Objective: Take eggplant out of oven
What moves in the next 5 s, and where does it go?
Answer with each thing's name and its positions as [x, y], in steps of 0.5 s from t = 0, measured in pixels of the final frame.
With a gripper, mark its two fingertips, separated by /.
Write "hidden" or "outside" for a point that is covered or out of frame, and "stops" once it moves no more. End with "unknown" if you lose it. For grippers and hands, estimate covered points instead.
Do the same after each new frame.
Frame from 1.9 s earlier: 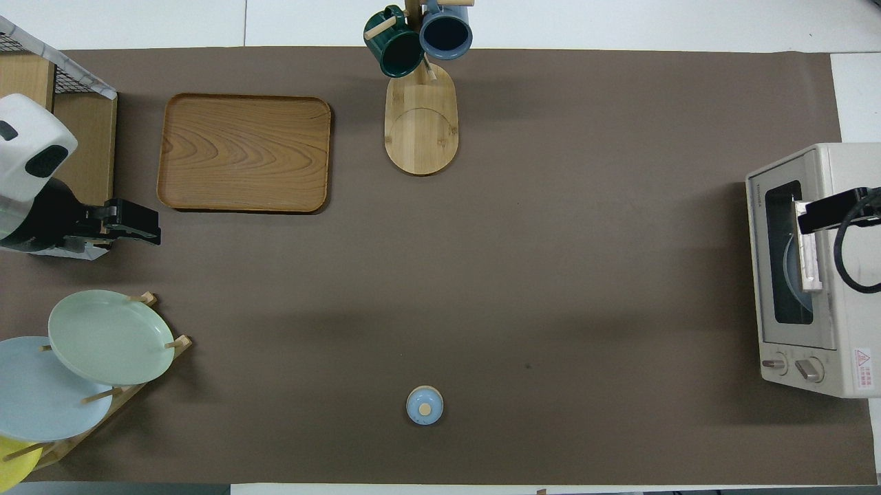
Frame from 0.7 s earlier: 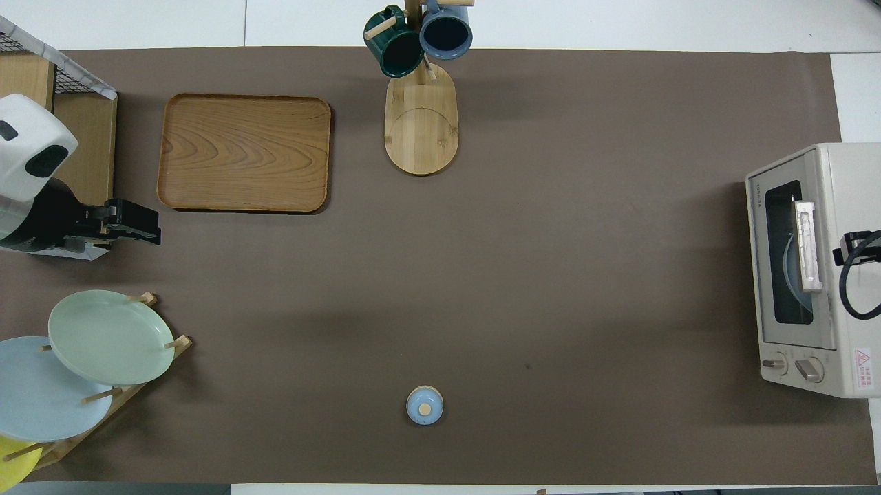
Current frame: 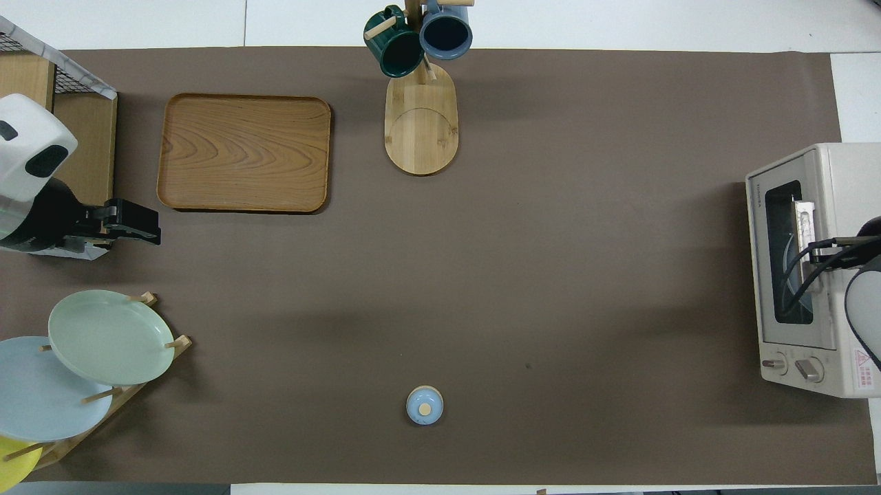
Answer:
toaster oven door: [790, 252] [789, 252] [762, 253] [729, 256] [716, 257] stops
light blue plate: [830, 269] [830, 269] hidden hidden hidden hidden hidden hidden hidden [775, 271] [775, 272]
robot's right gripper: [826, 263]/[825, 263] [822, 262]/[821, 262] [749, 264]/[748, 264] [681, 267]/[681, 267] [668, 268]/[668, 268] [664, 269]/[664, 269] [673, 260]/[672, 260] [688, 250]/[687, 250] [707, 256]/[687, 255] [736, 253]/[715, 251] [738, 257]/[718, 255]

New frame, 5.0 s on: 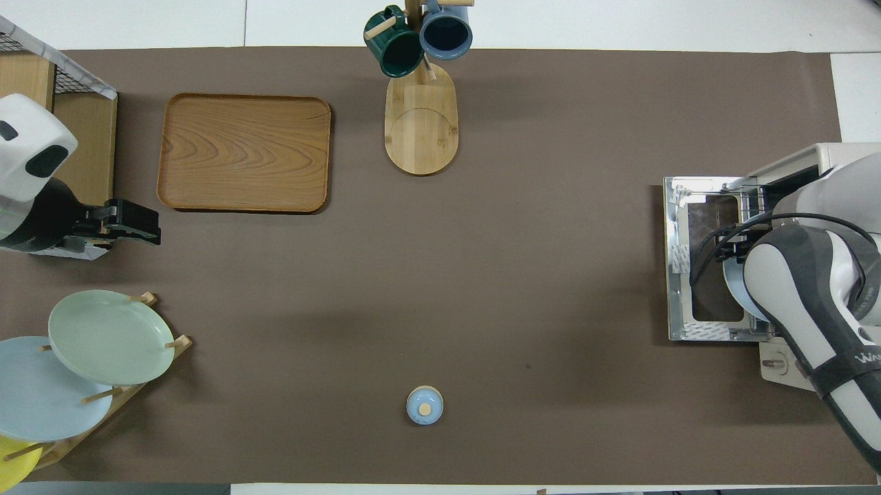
light blue plate: [775, 272] hidden hidden [552, 247] [440, 258] [438, 266] stops
dark purple eggplant: hidden hidden hidden [567, 251] [451, 257] [446, 264] hidden [447, 267] stops
robot's left gripper: [152, 234]/[80, 242] [152, 234]/[80, 242] [152, 234]/[80, 242] [152, 234]/[80, 242] [152, 234]/[80, 242] [152, 234]/[80, 242] [154, 234]/[82, 242] [241, 226]/[174, 241] [405, 237]/[351, 252] [465, 261]/[420, 278] [462, 262]/[428, 275]
robot's right gripper: [738, 257]/[718, 256] [720, 263]/[717, 263] [624, 255]/[622, 255] [489, 256]/[487, 256] [393, 260]/[392, 260] [396, 267]/[387, 266] [442, 256]/[428, 256] [571, 254]/[570, 254] [623, 264]/[623, 264] [653, 262]/[653, 262] [663, 265]/[662, 265]

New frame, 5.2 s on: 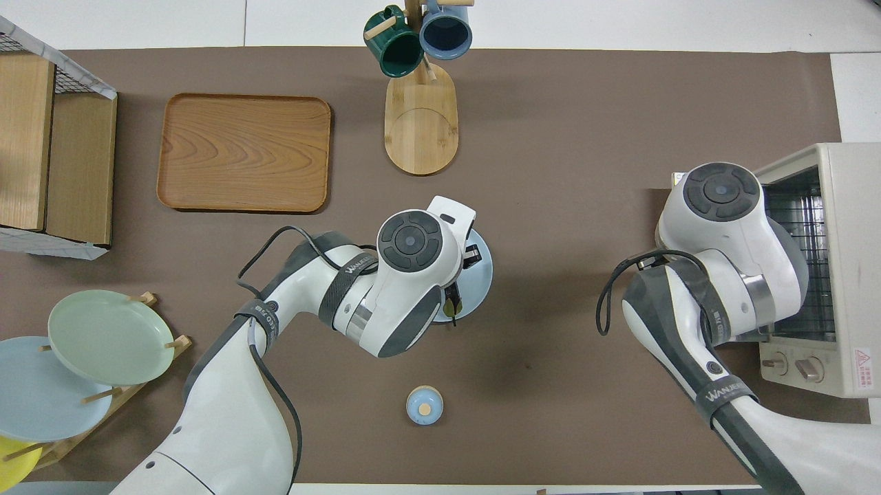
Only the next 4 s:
toaster oven door: [717, 257] [733, 254] [773, 252] [790, 252] stops
dark purple eggplant: [443, 268] [409, 231] [263, 164] [222, 135] [227, 138] stops
robot's left gripper: [453, 265]/[437, 272] [418, 227]/[405, 232] [273, 161]/[259, 165] [233, 134]/[220, 136] [236, 134]/[216, 135] [235, 128]/[187, 132] [164, 139]/[103, 145] [119, 198]/[47, 206] [129, 233]/[58, 239]
robot's right gripper: [671, 264]/[671, 264] [707, 261]/[707, 262] [791, 260]/[791, 260] [852, 265]/[847, 267] [862, 260]/[840, 267] outside/[816, 259] [873, 251]/[797, 261] outside/[809, 250] outside/[815, 249]

